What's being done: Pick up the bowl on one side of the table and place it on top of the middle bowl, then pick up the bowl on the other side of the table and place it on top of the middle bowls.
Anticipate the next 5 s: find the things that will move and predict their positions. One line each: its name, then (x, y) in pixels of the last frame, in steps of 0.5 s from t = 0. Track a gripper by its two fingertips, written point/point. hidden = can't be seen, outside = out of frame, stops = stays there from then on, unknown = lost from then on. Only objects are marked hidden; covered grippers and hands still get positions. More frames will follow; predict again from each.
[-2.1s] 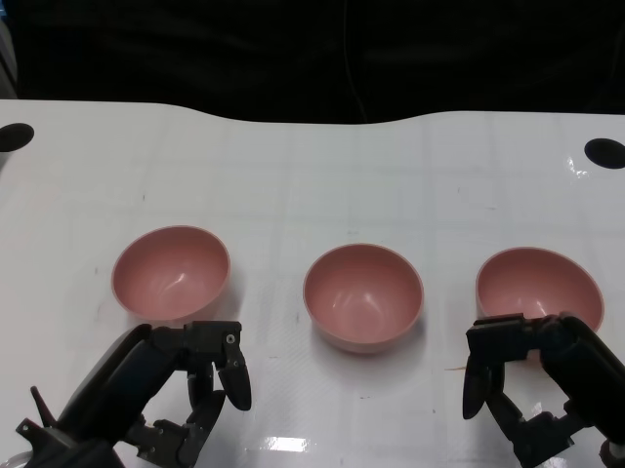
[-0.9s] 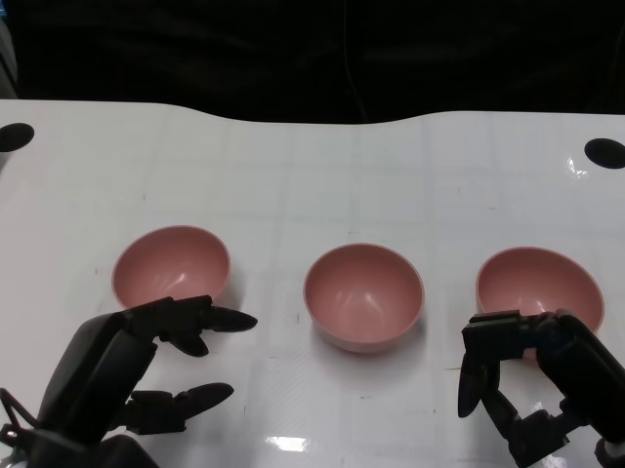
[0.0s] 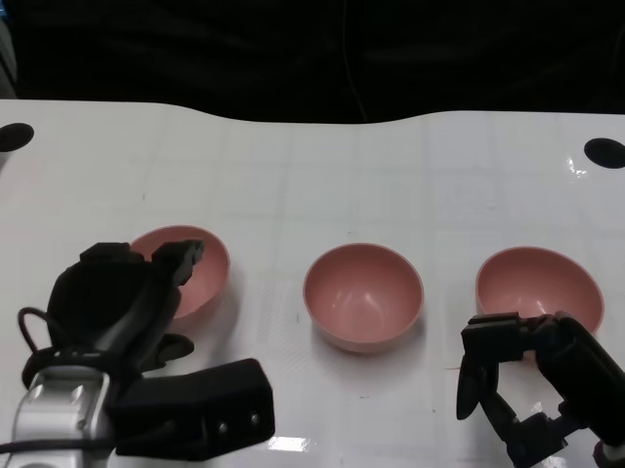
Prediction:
pink bowl: (171, 276) (170, 276) (169, 268) (209, 237) (291, 219) (351, 246) (355, 279) (364, 292) stops
left gripper: (193, 346)/(200, 251) (185, 334)/(194, 291) (191, 321)/(197, 289) (234, 296)/(229, 256) (304, 284)/(297, 244) (348, 314)/(350, 274) (346, 337)/(361, 290) (345, 347)/(394, 275) (344, 365)/(389, 244) (311, 360)/(345, 230) (267, 373)/(298, 307)

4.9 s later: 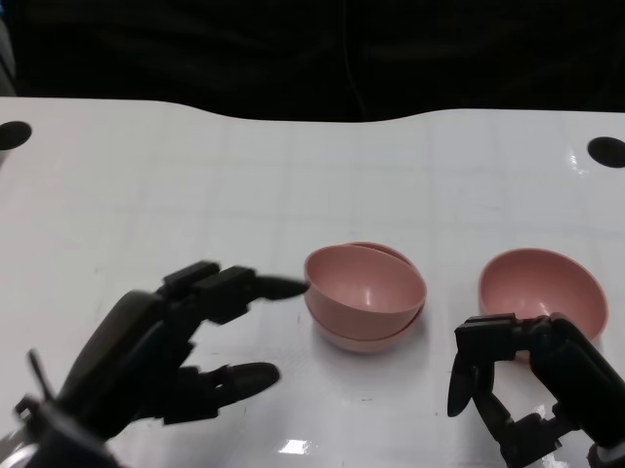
pink bowl: (539, 302) (539, 302) (539, 302) (539, 302) (539, 302) (541, 296) (533, 266) (460, 229) (396, 229) (360, 267) (356, 280)
left gripper: (279, 371)/(309, 287) (219, 380)/(256, 390) (205, 377)/(242, 406) (211, 380)/(247, 409) (218, 381)/(252, 409) (223, 385)/(255, 414) stops
right gripper: (474, 391)/(451, 416) (479, 383)/(455, 406) (488, 351)/(449, 304) (525, 370)/(487, 255) (539, 371)/(495, 285) (536, 350)/(497, 293) (518, 319)/(494, 274) (461, 293)/(449, 253) (412, 295)/(404, 259) (388, 324)/(363, 287) (380, 322)/(333, 274)

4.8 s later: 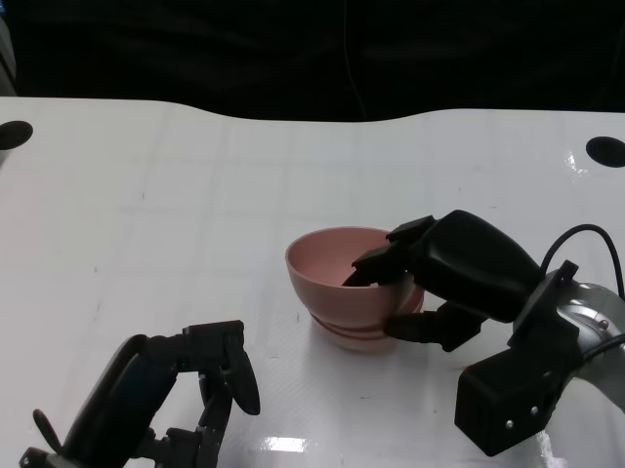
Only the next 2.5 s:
pink bowl: (352, 278) (362, 283) (363, 284) (362, 285) (357, 281) (357, 281)
right gripper: (384, 328)/(343, 287) (374, 313)/(319, 254) (394, 343)/(336, 277) (411, 370)/(350, 297) (418, 375)/(360, 297) (426, 366)/(380, 274)

